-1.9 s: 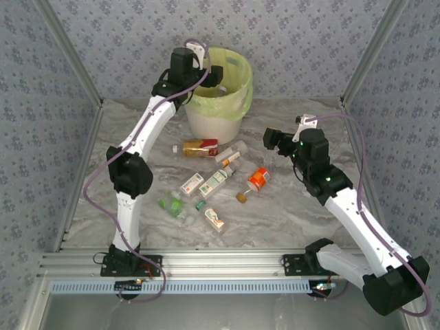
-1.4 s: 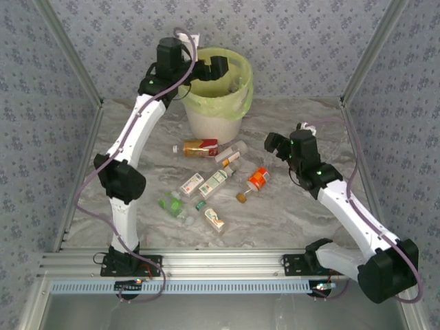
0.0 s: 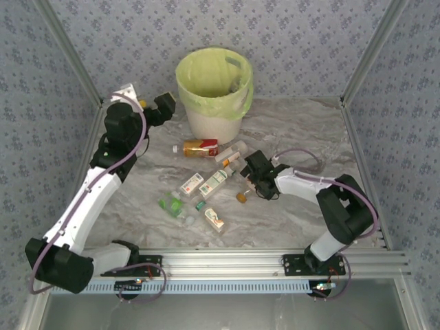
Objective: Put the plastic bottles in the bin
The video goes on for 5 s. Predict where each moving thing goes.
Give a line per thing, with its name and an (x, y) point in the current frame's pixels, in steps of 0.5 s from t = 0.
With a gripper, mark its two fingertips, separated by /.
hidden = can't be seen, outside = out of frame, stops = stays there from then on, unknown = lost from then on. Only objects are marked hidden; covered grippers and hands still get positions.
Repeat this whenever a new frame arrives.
orange-label bottle with orange cap: (256, 181) (257, 180) (258, 179) (261, 167) (254, 124) (240, 79) (227, 62) (227, 64) (224, 57) (223, 55) (225, 68)
white bin with green liner: (214, 95) (214, 95) (214, 95) (214, 95) (214, 95) (214, 95) (210, 90) (207, 88) (207, 88) (208, 89) (212, 92)
robot's left gripper: (145, 102)/(168, 94) (135, 120)/(155, 107) (132, 125)/(153, 112) (132, 125)/(153, 112) (134, 131)/(154, 117) (133, 142)/(153, 128) (129, 147)/(148, 133) (128, 154)/(148, 140) (131, 157)/(151, 142) (134, 156)/(153, 142) (137, 157)/(156, 143)
robot's right gripper: (249, 173)/(265, 189) (251, 175)/(265, 189) (253, 177)/(263, 185) (254, 164)/(265, 171) (249, 126)/(262, 130) (231, 73)/(245, 74) (219, 56)/(232, 57) (221, 63)/(229, 63) (217, 51)/(227, 52) (215, 50)/(226, 51) (223, 60)/(234, 58)

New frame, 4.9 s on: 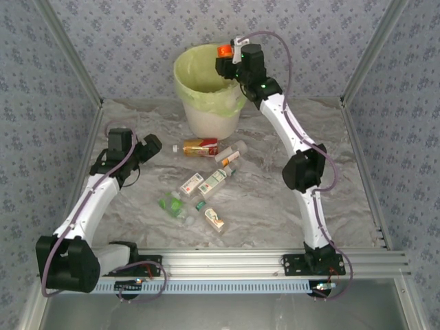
orange-label bottle with orange cap: (225, 63) (223, 86) hidden hidden hidden hidden hidden hidden hidden hidden hidden
green-label bottle: (175, 207) (175, 207) (175, 207) (175, 207) (172, 214) (168, 203) (157, 154) (152, 99) (180, 55) (197, 50) (209, 73)
robot's left gripper: (136, 157)/(155, 143) (140, 159)/(159, 144) (150, 167)/(170, 155) (156, 202)/(177, 187) (162, 216)/(179, 202) (163, 214)/(173, 207) (146, 180)/(156, 173) (142, 101)/(152, 94) (169, 53)/(178, 48) (193, 43)/(203, 40) (190, 60)/(213, 55)
robot's right gripper: (220, 59)/(231, 58) (222, 63)/(245, 59) (241, 91)/(267, 85) (256, 125)/(283, 122) (262, 125)/(289, 123) (261, 124)/(287, 124) (261, 123)/(287, 123) (262, 123)/(288, 123) (268, 121)/(294, 123) (270, 124)/(296, 126) (271, 126)/(297, 129)

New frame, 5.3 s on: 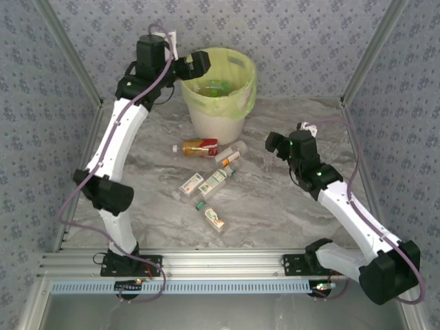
tea bottle with white and green label: (216, 181) (216, 181) (216, 181) (217, 181) (226, 183) (240, 183) (247, 148) (245, 87) (238, 53) (226, 67) (221, 90)
clear bottle with white and orange label: (230, 155) (230, 155) (230, 155) (230, 154) (230, 154) (231, 155) (233, 159) (236, 162) (237, 163) (235, 161) (234, 160)
robot's left gripper: (182, 64)/(206, 58) (169, 95)/(192, 88) (152, 120)/(174, 111) (138, 134)/(159, 122) (136, 139)/(157, 126) (139, 142)/(160, 128) (142, 144)/(162, 131) (144, 157)/(165, 144) (142, 158)/(163, 145) (144, 160)/(165, 149) (155, 163)/(177, 157)
robot's right gripper: (274, 136)/(297, 146) (270, 144)/(288, 160) (248, 160)/(264, 176) (213, 168)/(231, 181) (221, 178)/(235, 188) (239, 175)/(249, 184) (246, 158)/(257, 164) (244, 78)/(255, 81) (222, 49)/(234, 49) (216, 57)/(233, 56) (223, 63)/(246, 59)

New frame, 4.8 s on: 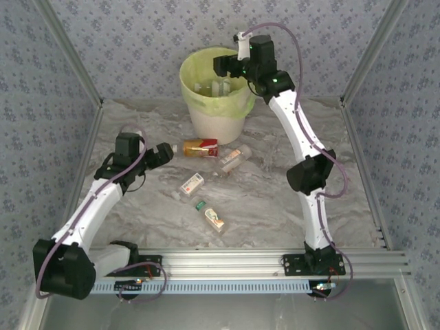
square clear bottle with white cap: (190, 186) (190, 186) (190, 186) (192, 188) (192, 188) (192, 184) (192, 172) (191, 144) (191, 107) (202, 64) (209, 57)
robot's left gripper: (147, 160)/(168, 150) (165, 166)/(188, 165) (179, 172)/(200, 177) (187, 174)/(207, 183) (189, 175)/(204, 183) (188, 169)/(202, 176) (192, 160)/(205, 168) (186, 139)/(200, 147) (184, 101)/(200, 105) (194, 59)/(212, 61) (204, 45)/(221, 48)
robot's right gripper: (217, 60)/(238, 56) (234, 78)/(261, 73) (256, 111)/(282, 112) (272, 119)/(297, 126) (272, 120)/(297, 127) (273, 118)/(298, 126) (277, 116)/(300, 125) (275, 115)/(297, 123) (273, 122)/(296, 128) (278, 122)/(302, 127) (278, 124)/(302, 129)

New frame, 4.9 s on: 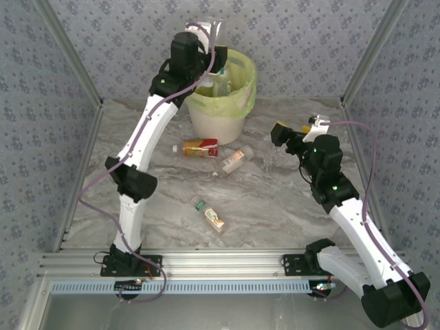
square clear bottle with white cap: (210, 51) (205, 80) (207, 85) stops
green-neck bottle with cream picture label: (211, 217) (211, 217) (211, 217) (211, 217) (211, 217) (211, 217) (211, 215) (212, 196) (208, 150) (222, 90) (231, 63)
robot's left gripper: (204, 46)/(221, 48) (193, 60)/(218, 65) (197, 66)/(221, 71) (185, 74)/(210, 78) (161, 100)/(187, 96) (136, 124)/(159, 112) (132, 129)/(155, 117) (130, 131)/(152, 118) (127, 136)/(149, 122) (121, 146)/(141, 131) (117, 149)/(137, 133)
robot's right gripper: (278, 123)/(302, 128) (279, 126)/(303, 131) (272, 129)/(295, 134) (244, 148)/(267, 144) (215, 185)/(235, 173) (208, 221)/(223, 202) (212, 223)/(222, 210) (213, 207)/(222, 198) (204, 156)/(213, 147) (216, 90)/(227, 83) (229, 60)/(242, 58)

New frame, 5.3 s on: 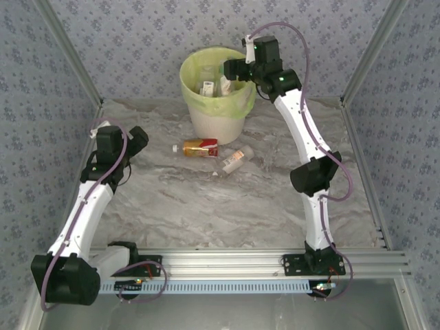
green-neck bottle with cream picture label: (227, 82) (223, 87) (221, 91) stops
gold and red bottle: (197, 148) (197, 148) (197, 148) (197, 148) (197, 148) (191, 146) (185, 145) (176, 127) (170, 83) (182, 52) (199, 46)
robot's left gripper: (119, 149)/(138, 133) (129, 152)/(148, 137) (146, 157)/(160, 139) (171, 160)/(180, 138) (187, 157)/(192, 135) (194, 160)/(196, 145) (182, 155)/(187, 142) (167, 133)/(177, 123) (151, 74)/(164, 66) (171, 34)/(188, 33) (190, 46)/(207, 50)
robot's right gripper: (229, 66)/(250, 64) (231, 73)/(259, 68) (250, 104)/(278, 101) (277, 118)/(305, 121) (283, 119)/(312, 124) (284, 122)/(313, 127) (284, 123)/(312, 128) (279, 122)/(306, 126) (276, 121)/(303, 124) (279, 121)/(306, 125) (283, 122)/(309, 126)

